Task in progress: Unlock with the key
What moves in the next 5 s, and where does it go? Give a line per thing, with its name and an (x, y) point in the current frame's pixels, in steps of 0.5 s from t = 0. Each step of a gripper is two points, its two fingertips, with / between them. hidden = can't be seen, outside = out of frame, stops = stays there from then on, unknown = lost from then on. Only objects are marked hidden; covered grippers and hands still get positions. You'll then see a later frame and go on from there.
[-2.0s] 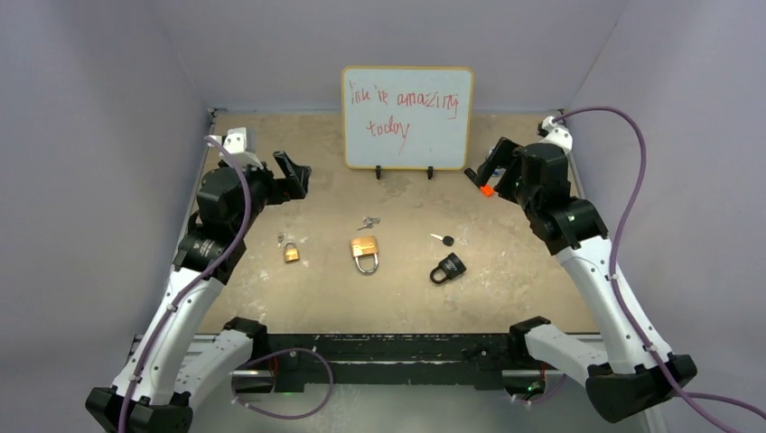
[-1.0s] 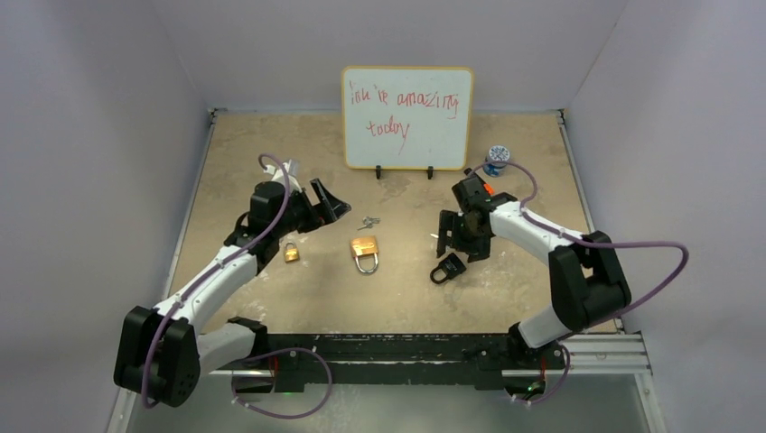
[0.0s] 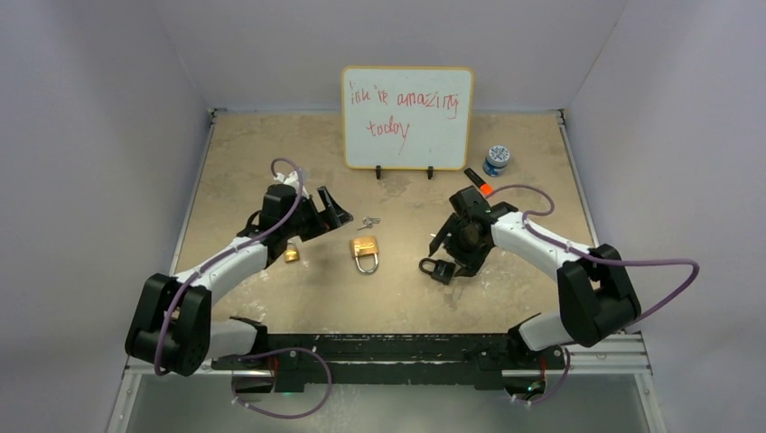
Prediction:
black-headed key: (444, 239) (444, 239) (444, 239) (442, 239) (434, 244) (421, 238) (419, 238) (416, 224) (415, 200) stops
robot's left gripper: (328, 226)/(351, 217) (326, 222)/(349, 213) (325, 224)/(348, 215) (341, 225)/(362, 218) (385, 230)/(401, 220) (408, 230)/(416, 225) (415, 226)/(416, 225) (413, 211)/(413, 211) (415, 180)/(415, 180) stops
robot's right gripper: (432, 255)/(455, 273) (437, 239)/(460, 239) (437, 242)/(452, 238) (440, 242)/(448, 240) (433, 246)/(441, 245) (420, 240)/(427, 240) (416, 239)/(424, 240) (416, 216)/(433, 222) (419, 203)/(423, 202) (417, 201)/(419, 199) (413, 201)/(414, 201)

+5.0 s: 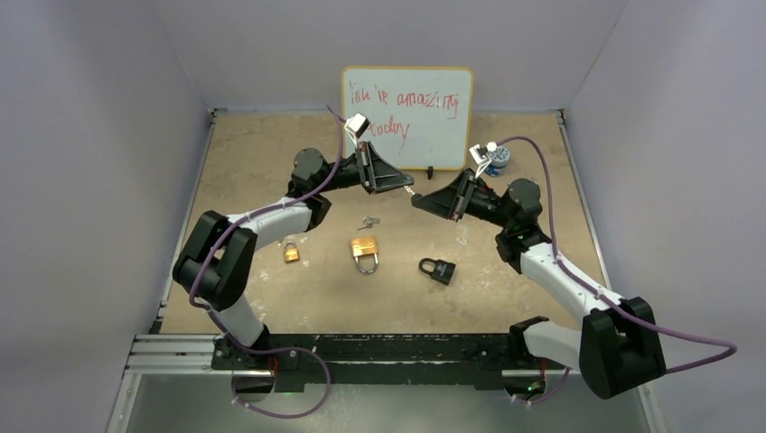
black padlock: (438, 270) (438, 270) (438, 270) (438, 270) (432, 271) (430, 266) (421, 243) (415, 233) stops
black-headed key: (414, 196) (425, 193) (436, 191) (468, 212) (484, 227) (488, 232) (490, 234) (487, 237) (466, 243) (437, 244) (435, 245)
robot's left gripper: (413, 179)/(413, 179) (409, 180)/(411, 172) (385, 218)/(402, 205) (412, 261)/(437, 243) (424, 276)/(452, 257) (427, 271)/(445, 262) (419, 237)/(436, 243) (408, 220)/(433, 236) (397, 216)/(427, 216) (399, 233)/(430, 225) (402, 237)/(428, 227)
robot's right gripper: (413, 201)/(414, 201) (412, 200)/(412, 200) (431, 195)/(431, 195) (466, 216)/(466, 216) (481, 231)/(481, 231) (484, 236)/(484, 236) (487, 237)/(487, 237) (486, 238)/(486, 238) (459, 249)/(459, 249) (432, 247)/(432, 247) (433, 250)/(433, 250)

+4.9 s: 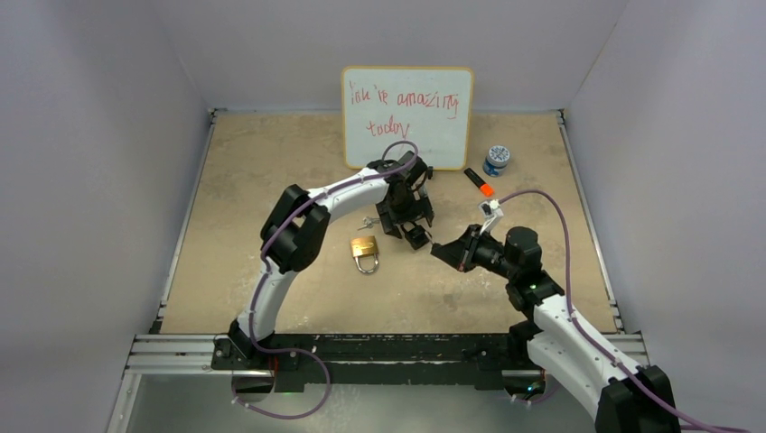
black padlock: (414, 234) (411, 232) (391, 222) (371, 215) (381, 218) (383, 214) (383, 214) (383, 214) (383, 211) stops
black-headed key: (434, 245) (435, 247) (431, 248) (416, 240) (401, 236) (399, 236) (398, 234) (397, 232) (396, 230) (393, 226) (391, 224)
robot's left gripper: (401, 236)/(429, 226) (407, 239)/(425, 234) (380, 220)/(399, 220) (359, 221)/(376, 212) (377, 227)/(390, 212) (380, 225)/(392, 209) (380, 225)/(392, 209) (381, 224)/(392, 208) (381, 222)/(392, 206) stops
robot's right gripper: (432, 250)/(432, 250) (435, 252)/(435, 252) (431, 254)/(431, 254) (418, 248)/(418, 248) (400, 239)/(400, 239) (398, 240)/(398, 240) (397, 238)/(397, 238) (397, 237)/(397, 237) (395, 234)/(395, 234) stops

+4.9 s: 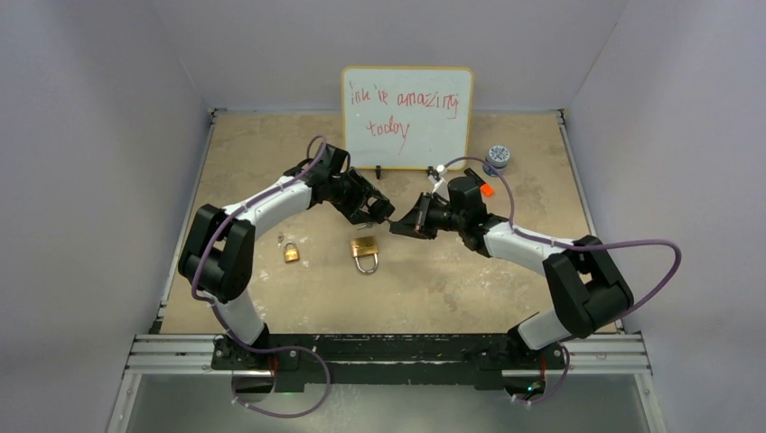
black padlock: (378, 208) (376, 208) (375, 208) (374, 208) (372, 209) (370, 208) (368, 211) (378, 225) stops
black-headed key: (391, 224) (389, 223) (389, 222) (388, 222) (387, 224) (385, 223) (382, 224) (408, 241) (415, 242) stops
bunch of silver keys: (369, 222) (369, 222) (369, 222) (369, 222) (369, 222) (367, 222) hidden (349, 216) stops
robot's left gripper: (377, 218)/(388, 202) (377, 218)/(387, 202) (374, 218)/(385, 201) (375, 219)/(385, 202) (373, 221)/(383, 204) (369, 219)/(380, 202) (367, 222)/(377, 206) (400, 220)/(404, 216) (379, 229)/(398, 213) (374, 235)/(395, 220) (371, 232)/(393, 217)
robot's right gripper: (392, 229)/(392, 229) (391, 227)/(391, 227) (389, 228)/(389, 228) (390, 228)/(390, 228) (388, 230)/(388, 230) (385, 226)/(385, 226) (381, 228)/(381, 228) (408, 246)/(408, 246) (414, 246)/(414, 246) stops

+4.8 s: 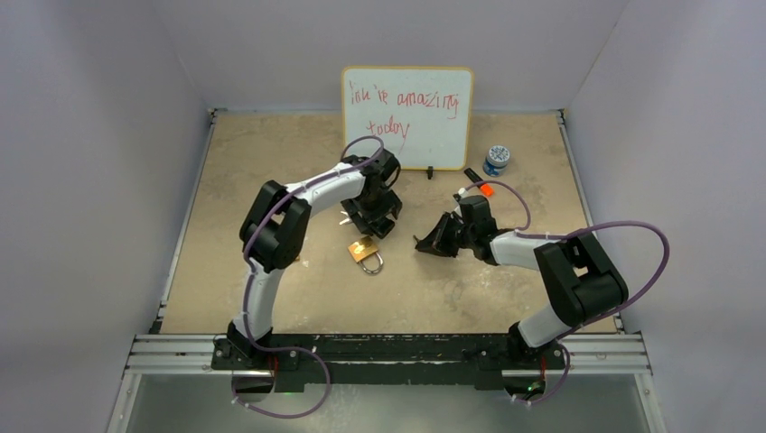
black-headed key: (418, 242) (414, 239) (410, 237) (405, 237) (400, 240) stops
robot's left gripper: (371, 233)/(394, 217) (374, 231)/(389, 221) (383, 233)/(398, 221) (385, 226)/(399, 211) (383, 231)/(397, 217) stops
robot's right gripper: (418, 246)/(418, 246) (419, 248)/(419, 248) (407, 240)/(407, 240) (405, 243)/(405, 243) (403, 241)/(403, 241) (402, 242)/(402, 242) (397, 249)/(397, 249) (399, 249)/(399, 249) stops

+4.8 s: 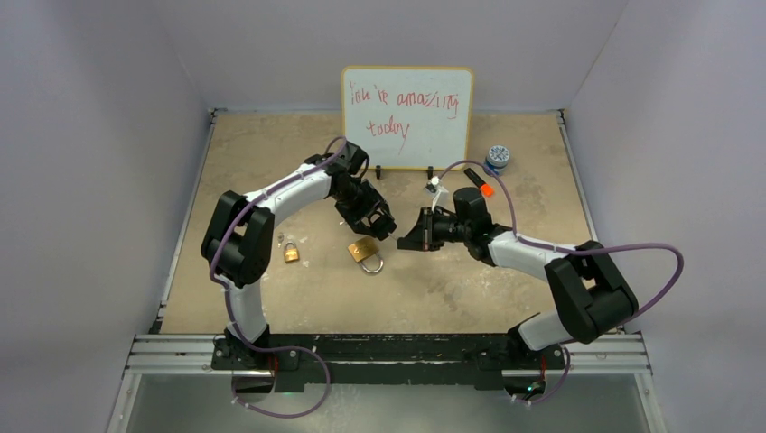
black padlock: (381, 224) (379, 225) (378, 226) (377, 225) (376, 223) (374, 220) (371, 212) stops
black-headed key: (399, 242) (397, 242) (396, 242) (394, 239) (392, 235) (388, 229) (384, 221) (381, 215) (382, 214) (378, 211) (379, 217)
robot's left gripper: (377, 234)/(392, 220) (378, 234)/(392, 220) (376, 236)/(390, 222) (376, 237)/(389, 222) (376, 234)/(387, 217) (374, 233)/(385, 217) (371, 222)/(382, 206) (367, 216)/(378, 199) (370, 216)/(381, 199) (364, 213)/(374, 195) (368, 219)/(378, 201)
robot's right gripper: (399, 244)/(399, 244) (399, 242)/(399, 242) (396, 244)/(396, 244) (395, 243)/(395, 243) (389, 236)/(389, 236) (386, 233)/(386, 233) (384, 222)/(384, 222) (377, 214)/(377, 214) (380, 216)/(380, 216) (372, 213)/(372, 213) (377, 218)/(377, 218)

